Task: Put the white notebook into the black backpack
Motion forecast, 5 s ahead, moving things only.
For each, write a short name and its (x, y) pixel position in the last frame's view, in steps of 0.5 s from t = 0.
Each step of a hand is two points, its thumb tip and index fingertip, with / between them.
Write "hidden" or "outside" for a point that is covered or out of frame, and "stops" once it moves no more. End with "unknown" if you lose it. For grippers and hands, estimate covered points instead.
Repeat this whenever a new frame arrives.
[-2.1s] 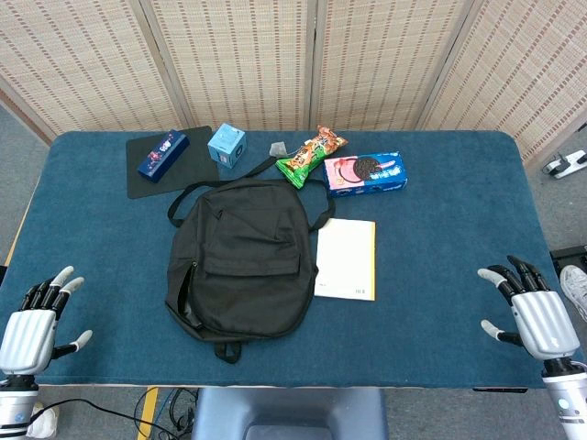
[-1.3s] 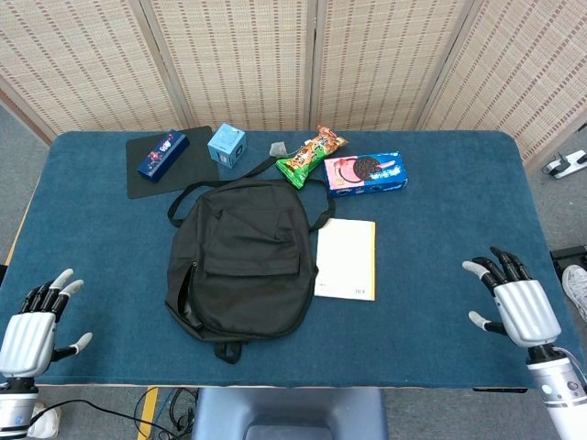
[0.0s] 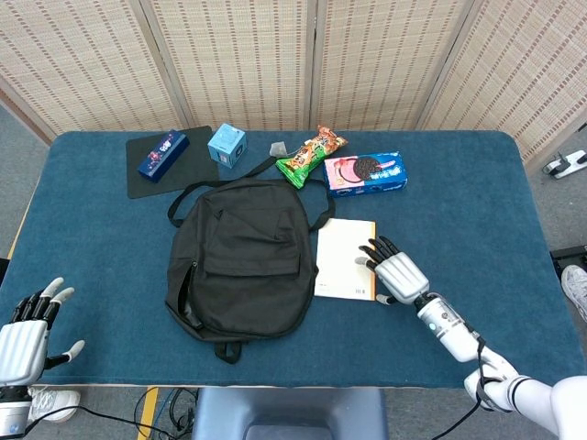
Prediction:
white notebook: (346, 259) (345, 258) (342, 253) (335, 245) (329, 239) (330, 240) (330, 237) (332, 232) (342, 229) (360, 220) (379, 202)
left robot hand: (83, 342)/(61, 279) (84, 341)/(62, 279) (83, 341)/(61, 279) (83, 341)/(61, 278) (85, 339)/(63, 277) (86, 338)/(64, 276) (87, 338)/(64, 276) (85, 335)/(63, 272) (91, 325)/(74, 261) (120, 311)/(118, 245) (169, 309)/(188, 246)
right robot hand: (377, 297)/(356, 260) (373, 296)/(351, 261) (363, 292)/(341, 258) (352, 284)/(333, 253) (342, 275)/(324, 248) (335, 279)/(320, 251) (339, 274)/(336, 256) (344, 264)/(343, 251) (359, 256)/(356, 244) (381, 243)/(378, 230) (404, 230)/(401, 217)

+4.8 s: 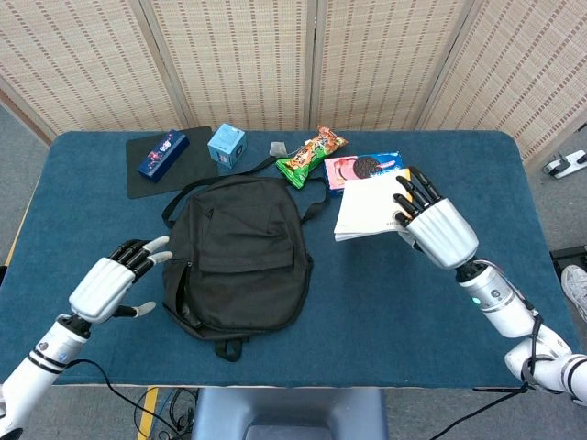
white notebook: (374, 204) (389, 196) (396, 198) (399, 198) (401, 197) (383, 203) (327, 254) (280, 291) (256, 299) (249, 285) (247, 274)
left robot hand: (154, 304)/(168, 238) (198, 317)/(228, 262) (208, 326)/(239, 274) (217, 316)/(242, 261) (221, 295)/(238, 258) (218, 261)/(225, 236) (209, 225)/(212, 206) (208, 216)/(210, 198) (206, 215)/(207, 199) (202, 218)/(204, 202) (200, 222)/(202, 205)
right robot hand: (399, 232)/(395, 219) (415, 226)/(414, 213) (423, 227)/(422, 213) (426, 228)/(427, 214) (428, 227)/(430, 212) (414, 236)/(418, 223) (373, 287)/(376, 274) (321, 317)/(320, 304) (284, 320)/(279, 307) (266, 310)/(260, 298) (259, 302)/(249, 292)

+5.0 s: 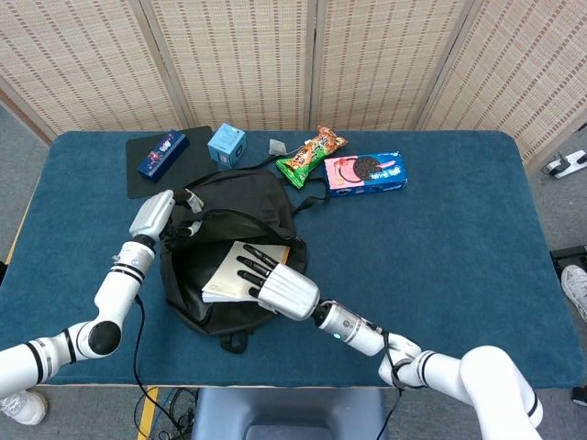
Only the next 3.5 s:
left robot hand: (200, 222)/(202, 205) (197, 223)/(200, 207) (195, 224)/(198, 208) (194, 225)/(198, 209) (191, 228)/(198, 209) (180, 237)/(185, 207) (141, 255)/(138, 215) (104, 266)/(97, 226)
right robot hand: (259, 302)/(249, 292) (252, 309)/(244, 304) (251, 301)/(244, 296) (253, 291)/(242, 278) (274, 289)/(251, 265) (335, 291)/(304, 255) (408, 286)/(389, 251) (450, 279)/(442, 258)

